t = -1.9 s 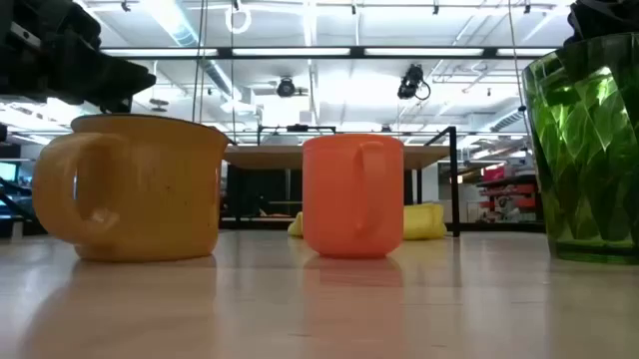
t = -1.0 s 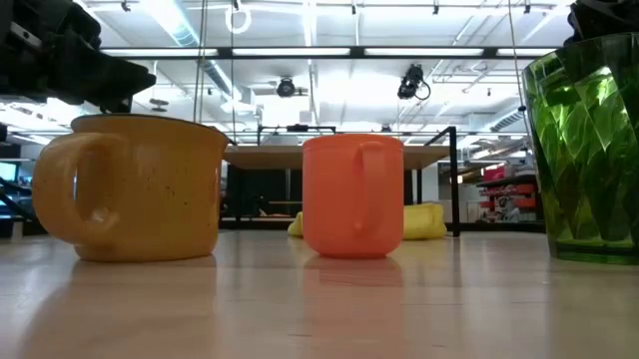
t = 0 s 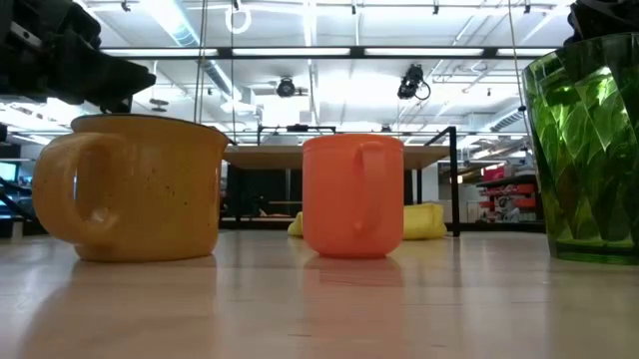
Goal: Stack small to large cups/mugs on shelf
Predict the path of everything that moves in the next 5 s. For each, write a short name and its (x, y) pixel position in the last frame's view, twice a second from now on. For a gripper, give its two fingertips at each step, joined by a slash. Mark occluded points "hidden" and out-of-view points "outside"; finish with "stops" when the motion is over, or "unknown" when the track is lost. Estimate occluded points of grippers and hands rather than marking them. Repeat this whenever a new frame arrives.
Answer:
robot's left gripper: (155, 80)/(149, 74) (155, 34)/(148, 25) (153, 20)/(146, 11) (153, 21)/(146, 11) outside outside outside outside (165, 10)/(160, 2) (165, 19)/(160, 11) (164, 38)/(159, 29)
robot's right gripper: (572, 8)/(568, 11) (572, 7)/(568, 10) outside outside outside outside outside outside outside/(514, 2) (535, 18)/(535, 19) (559, 32)/(560, 38)

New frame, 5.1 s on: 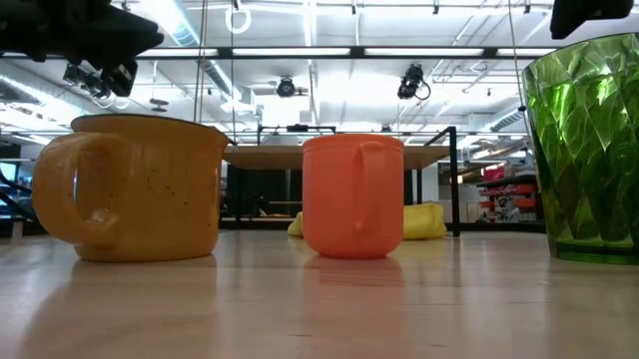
green faceted tumbler: (602, 150) (602, 150) (602, 148) (602, 145) (611, 189) (614, 210) (606, 213) (599, 214) (593, 214) stops
robot's right gripper: (560, 33)/(561, 39) (566, 53)/(568, 60) (578, 66)/(579, 72) (610, 89)/(609, 93) (605, 86)/(604, 91) (557, 78)/(558, 81) (552, 71)/(554, 76) (613, 71)/(616, 76) outside (633, 140)/outside (624, 146)/(634, 156)

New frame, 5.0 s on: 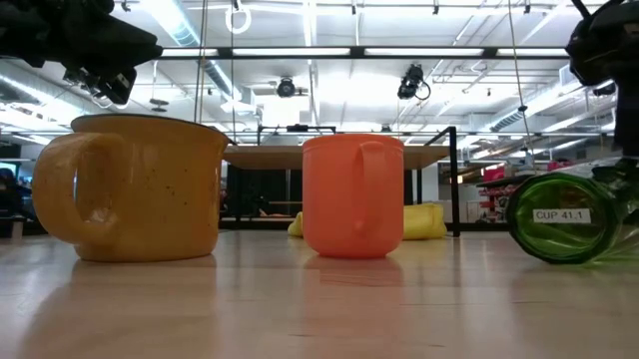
green faceted tumbler: (589, 214) (590, 214) (594, 213) (598, 212) (601, 212) (603, 211) (603, 211) (587, 211) (549, 211) (510, 211) (488, 211)
robot's left gripper: (163, 52)/(158, 43) (163, 52)/(158, 43) (166, 24)/(159, 13) (192, 1)/outside (320, 25)/(320, 15) (394, 77)/(396, 68) (426, 92)/(428, 83) (428, 103)/(429, 90) (411, 139)/(415, 128) (407, 175)/(412, 164) (414, 170)/(419, 158)
robot's right gripper: (624, 146)/(634, 156) (625, 145)/(637, 156) (624, 178)/(636, 187) (616, 171)/(627, 181) (618, 161)/(627, 173) outside outside outside outside (609, 222)/(609, 222) (579, 220)/(579, 220)

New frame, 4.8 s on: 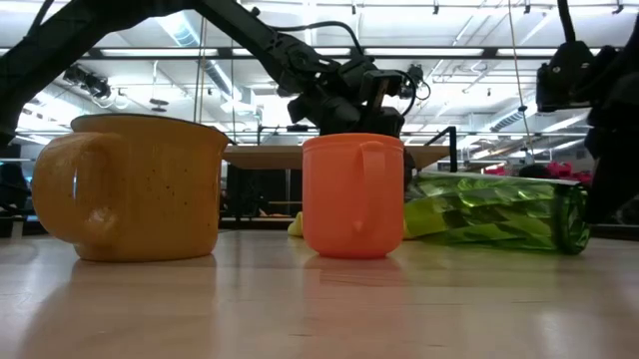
green faceted tumbler: (492, 211) (483, 211) (476, 211) (473, 211) (490, 212) (509, 212) (536, 213) (568, 213) (572, 212) (561, 213) (542, 213)
robot's left gripper: (411, 175)/(416, 164) (415, 169)/(419, 159) (404, 176)/(408, 167) (400, 175)/(404, 167) (396, 177)/(400, 169) (397, 177)/(400, 170) (397, 178)/(401, 170) (399, 179)/(402, 171) (402, 173)/(405, 164) (411, 141)/(413, 129) (448, 87)/(449, 71)
robot's right gripper: (589, 221)/(589, 221) (574, 220)/(574, 220) (574, 220)/(574, 220) (558, 209)/(558, 209) (535, 168)/(535, 168) (529, 174)/(529, 174) (561, 179)/(561, 179) (605, 171)/(605, 171) (585, 138)/(585, 140) (578, 122)/(582, 130) (558, 141)/(563, 148)

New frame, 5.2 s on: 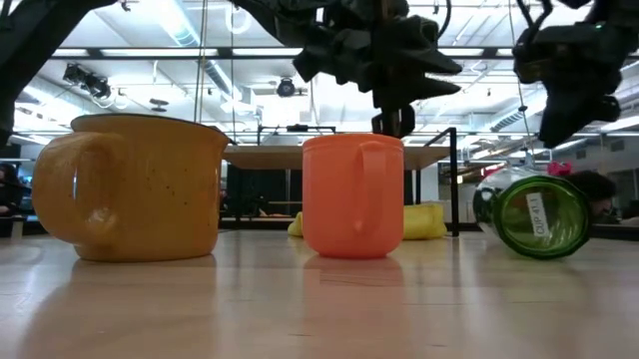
green faceted tumbler: (532, 213) (509, 213) (484, 213) (470, 213) (468, 213) (469, 212) (480, 212) stops
robot's left gripper: (457, 89)/(457, 73) (430, 124)/(432, 112) (412, 139)/(415, 127) (396, 159)/(400, 148) (395, 162)/(399, 152) (394, 167)/(399, 158) (396, 167)/(401, 159) (399, 185)/(404, 177) (409, 187)/(414, 176) (358, 168)/(361, 167) (342, 129)/(344, 126)
robot's right gripper: (542, 141)/(547, 148) (566, 130)/(568, 139) (569, 193)/(566, 197) (493, 191)/(492, 192) (501, 226)/(501, 227) (521, 230)/(522, 230) (551, 227)/(552, 227) (565, 224)/(566, 225) (530, 141)/(530, 141) (483, 104)/(483, 104) (463, 131)/(463, 131)

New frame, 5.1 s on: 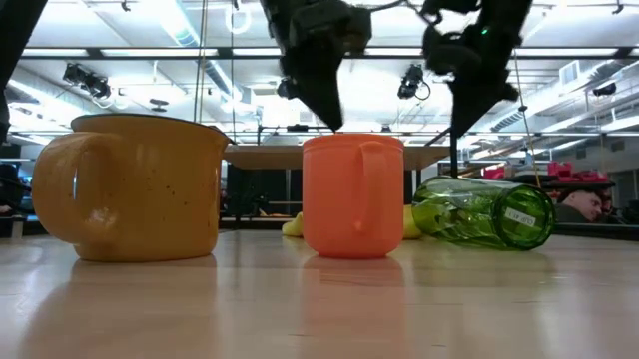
green faceted tumbler: (483, 212) (483, 212) (483, 212) (520, 212) (550, 212) (574, 213) (596, 213) (602, 213) (588, 214) (565, 214) (542, 214)
robot's left gripper: (334, 131)/(336, 129) (324, 134)/(326, 132) (323, 134)/(326, 132) (323, 135)/(325, 132) (324, 134)/(326, 132) (326, 132)/(329, 129) (330, 130)/(333, 128) (340, 126)/(343, 123) (364, 120)/(366, 116) (372, 146)/(376, 141) (373, 149)/(377, 143)
robot's right gripper: (454, 138)/(454, 138) (433, 167)/(433, 167) (433, 174)/(433, 174) (452, 175)/(452, 175) (512, 151)/(512, 151) (588, 168)/(589, 168) outside outside (604, 193)/(604, 193) (546, 198)/(546, 198) (498, 196)/(498, 196)

